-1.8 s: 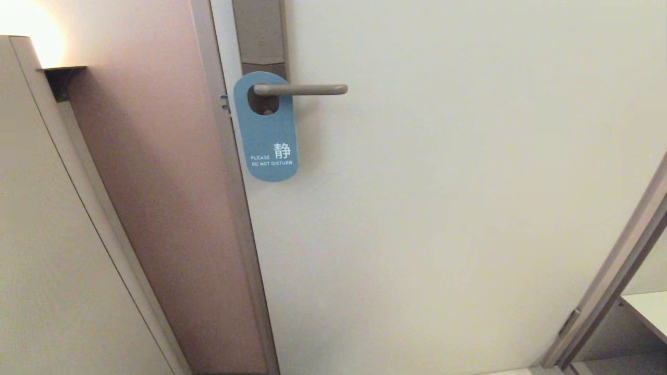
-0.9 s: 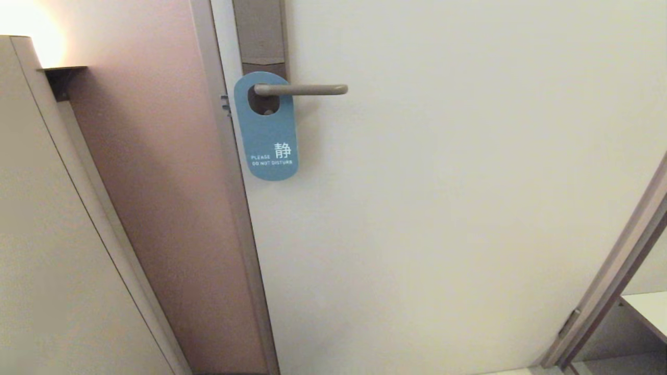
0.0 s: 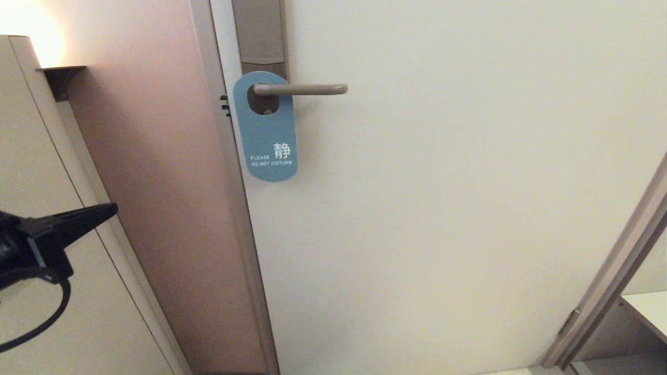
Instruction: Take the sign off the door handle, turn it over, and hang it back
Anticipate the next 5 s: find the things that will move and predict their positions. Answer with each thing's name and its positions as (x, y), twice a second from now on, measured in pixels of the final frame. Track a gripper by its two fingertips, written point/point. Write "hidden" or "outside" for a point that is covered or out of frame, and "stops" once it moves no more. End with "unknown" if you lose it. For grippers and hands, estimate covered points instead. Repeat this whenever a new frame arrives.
robot's left gripper: (113, 213)/(114, 213) (175, 183)/(176, 183) (195, 170)/(204, 172) (200, 161)/(225, 169) (216, 151)/(243, 156) (229, 149)/(252, 156) (229, 149)/(251, 157) (231, 145)/(254, 153) (243, 149)/(265, 158) (250, 150)/(273, 159) (263, 131)/(285, 142)

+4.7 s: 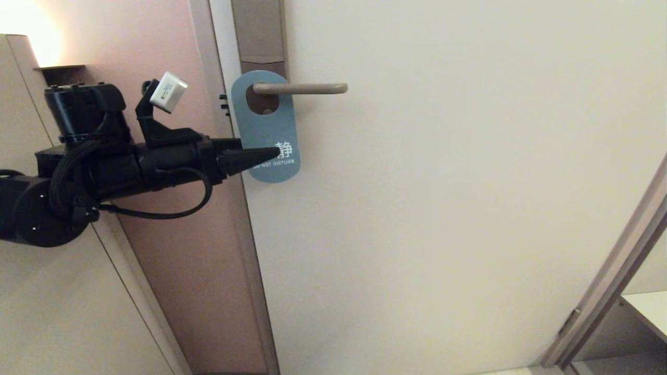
blue do-not-disturb sign: (266, 127) (265, 127) (264, 126) (265, 125) (265, 127) (273, 132) (274, 124) (282, 121) (287, 122) (289, 127) (296, 131)
robot's left gripper: (255, 144)/(277, 155) (264, 131)/(287, 143) (270, 133)/(294, 145) (275, 135)/(300, 147) (276, 132)/(300, 145) (284, 132)/(285, 132) (284, 123)/(285, 123) (291, 119)/(292, 119) (294, 127)/(295, 127) (295, 132)/(296, 133) (305, 132)/(306, 133)

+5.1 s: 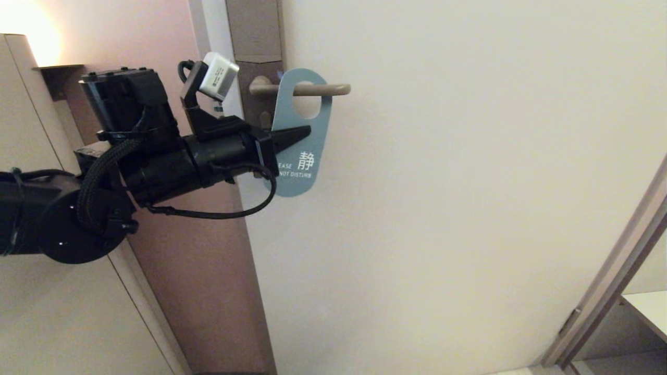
blue do-not-disturb sign: (300, 132) (308, 122) (319, 125) (325, 124) (331, 123) (337, 122) (352, 128) (360, 165) (378, 192) (368, 192) (395, 201)
robot's left gripper: (308, 133)/(309, 134) (316, 123)/(317, 124) (328, 126)/(329, 126) (332, 129)/(333, 130) (336, 126)/(337, 127) (342, 127)/(343, 127) (357, 134)/(358, 135) (366, 170)/(367, 171) (386, 202)/(387, 203) (373, 198)/(374, 200) (398, 208)/(399, 209)

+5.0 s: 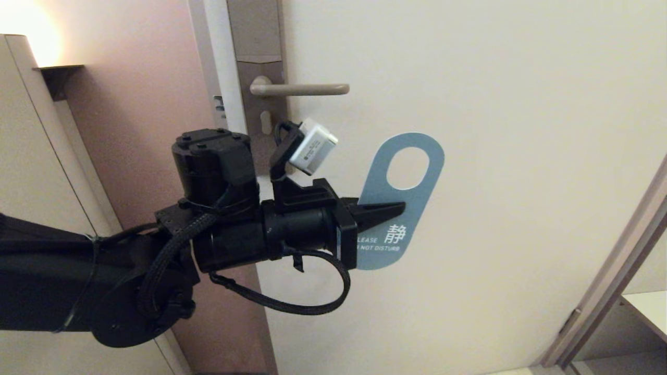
blue do-not-disturb sign: (395, 201) (406, 213) (412, 204) (432, 198) (451, 201) (469, 206) (486, 202) (504, 195) (521, 189) (525, 187) (530, 184)
robot's left gripper: (398, 208)/(399, 209) (407, 219)/(409, 220) (414, 210)/(415, 211) (429, 201)/(431, 202) (467, 202)/(469, 203) (472, 212)/(474, 213) (482, 202)/(483, 203) (508, 206)/(510, 207) (520, 197)/(522, 198) (522, 197)/(524, 198) (527, 188)/(529, 189)
robot's right gripper: outside outside outside (639, 334)/(639, 332) (590, 303)/(590, 296) (566, 298)/(569, 267) (542, 292)/(547, 252) (523, 284)/(526, 242) (508, 278)/(512, 237) (508, 279)/(512, 237) (502, 258)/(509, 216)

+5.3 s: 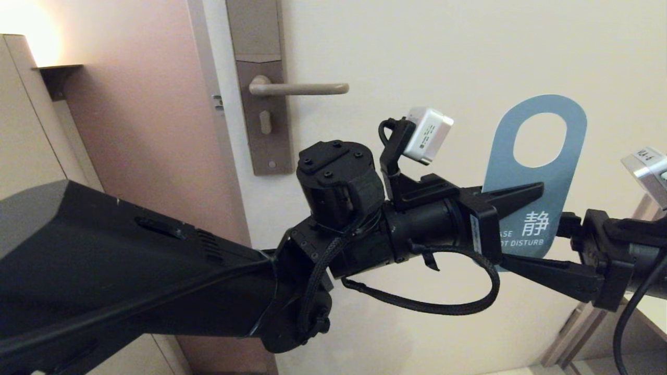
blue do-not-disturb sign: (533, 182) (534, 183) (533, 191) (530, 200) (525, 198) (517, 195) (507, 201) (498, 208) (493, 206) (490, 203) (489, 199)
robot's left gripper: (530, 191)/(533, 192) (539, 185)/(541, 186) (533, 200)/(535, 201) (531, 207)/(533, 208) (529, 211)/(532, 212) (529, 212)/(531, 213) (521, 223)/(523, 224) (512, 228)/(524, 235) (495, 220)/(542, 245) (459, 222)/(509, 249) (430, 221)/(477, 249)
robot's right gripper: (495, 254)/(503, 213) (494, 258)/(501, 215) (494, 262)/(501, 218) (492, 269)/(499, 222) (493, 259)/(496, 235) (494, 248)/(495, 247) (496, 248)/(497, 247) (496, 247)/(497, 246) (496, 248)/(496, 247) (494, 247)/(495, 246) (493, 243)/(494, 242)

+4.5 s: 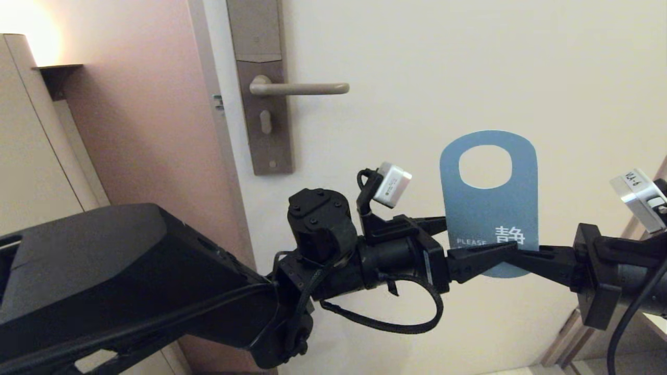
blue do-not-disturb sign: (490, 203) (489, 199) (486, 174) (478, 156) (468, 152) (461, 152) (456, 148) (450, 149) (446, 149) (447, 148) (443, 136)
robot's left gripper: (461, 222)/(512, 250) (432, 221)/(479, 249) (398, 218)/(440, 245) (368, 218)/(409, 252) (307, 208)/(352, 238) (294, 210)/(309, 219) (217, 216)/(218, 217) (120, 274)/(122, 274) (76, 331)/(78, 331) outside outside
robot's right gripper: (494, 247)/(495, 246) (494, 244)/(494, 243) (485, 217)/(485, 216) (474, 201)/(474, 200) (465, 196)/(466, 195) (461, 193)/(461, 193) (454, 190)/(455, 189) (449, 182)/(450, 182) (447, 184)/(448, 184) (447, 185)/(447, 184) (444, 168)/(444, 168)

